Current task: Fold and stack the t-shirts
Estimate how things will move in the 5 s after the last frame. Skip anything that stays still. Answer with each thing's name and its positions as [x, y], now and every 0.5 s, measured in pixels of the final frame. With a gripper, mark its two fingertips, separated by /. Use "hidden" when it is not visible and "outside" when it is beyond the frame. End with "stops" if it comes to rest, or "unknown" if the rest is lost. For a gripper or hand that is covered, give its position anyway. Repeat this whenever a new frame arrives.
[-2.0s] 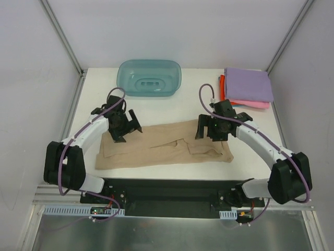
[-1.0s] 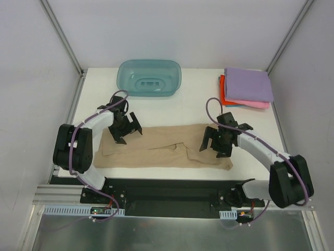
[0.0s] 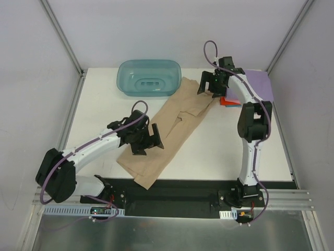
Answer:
tan t-shirt: [168, 131] [169, 131] [173, 131] [178, 130] [181, 127] [180, 127] [180, 129] [179, 131] [183, 122] [184, 117] [183, 116]
robot's left gripper: [147, 153]/[163, 147] [130, 150]/[145, 141] [126, 153]/[142, 144] [128, 157]/[143, 148] [139, 169]/[150, 164] [148, 165]/[150, 164] [145, 169]/[145, 169] [143, 165]/[143, 165] [155, 135]/[155, 135] [167, 114]/[168, 114] [166, 112]/[174, 106]
robot's right gripper: [198, 93]/[212, 97] [173, 130]/[188, 130] [184, 119]/[198, 120] [182, 127]/[197, 122] [172, 190]/[178, 174] [177, 190]/[181, 177] [175, 190]/[175, 190] [173, 188]/[173, 188] [185, 158]/[185, 158] [196, 132]/[196, 132] [198, 124]/[200, 124]

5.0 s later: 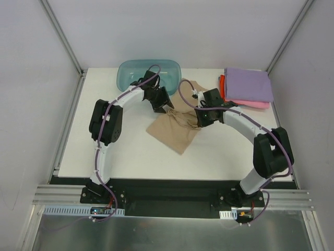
tan t-shirt: [183, 116] [183, 116] [183, 116] [182, 122] [180, 133] [178, 134] [178, 135] [175, 141] [171, 146] [175, 139] [179, 134]
robot's left gripper: [167, 111]/[174, 107] [151, 119]/[166, 112] [128, 150]/[142, 140] [115, 153]/[129, 141] [118, 160]/[131, 148] [134, 159]/[144, 153] [144, 154]/[145, 154] [135, 154]/[135, 154] [132, 142]/[132, 142] [148, 117]/[149, 117] [171, 104]/[171, 104]
robot's right gripper: [199, 125]/[200, 125] [188, 126]/[202, 120] [164, 154]/[173, 140] [164, 157]/[172, 143] [162, 181]/[167, 165] [171, 184]/[177, 169] [174, 177]/[176, 173] [166, 184]/[166, 184] [171, 170]/[171, 170] [191, 144]/[191, 144] [205, 135]/[205, 135]

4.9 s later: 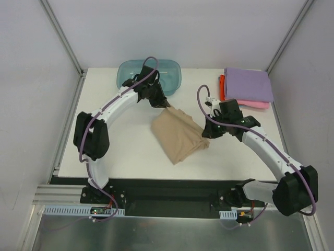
tan t-shirt: [179, 134] [183, 132] [183, 132] [185, 141] [185, 148] [185, 148] [185, 148] [184, 147] [183, 138] [201, 113] [220, 84]
robot's left gripper: [168, 105]/[168, 105] [167, 107]/[182, 101] [165, 119]/[180, 114] [165, 143]/[181, 139] [159, 145]/[175, 141] [123, 145]/[138, 136] [119, 149]/[134, 140] [118, 150]/[134, 140] [116, 150]/[131, 139] [111, 150]/[126, 139] [104, 145]/[120, 133]
robot's right gripper: [203, 135]/[203, 135] [201, 142]/[216, 141] [195, 134]/[209, 134] [205, 129]/[221, 132] [217, 127]/[233, 132] [201, 147]/[217, 149] [199, 146]/[212, 149] [196, 145]/[203, 146] [197, 129]/[197, 129] [212, 99]/[212, 99] [228, 73]/[228, 73]

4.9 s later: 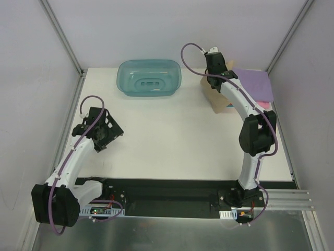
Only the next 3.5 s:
tan t-shirt: [219, 87] [225, 68] [233, 68] [240, 74] [243, 77] [245, 79] stops
robot's left gripper: [106, 146]/[121, 134] [92, 143]/[109, 130] [90, 144]/[106, 131] [90, 143]/[107, 131] [91, 141]/[108, 129] [92, 140]/[108, 128] [95, 140]/[112, 127] [110, 142]/[125, 131]
robot's right gripper: [227, 76]/[227, 76] [236, 58]/[236, 57] [242, 58]/[242, 58] [257, 64]/[257, 64] [261, 72]/[261, 72] [258, 71]/[276, 70] [255, 76]/[275, 82] [232, 125]/[249, 132]

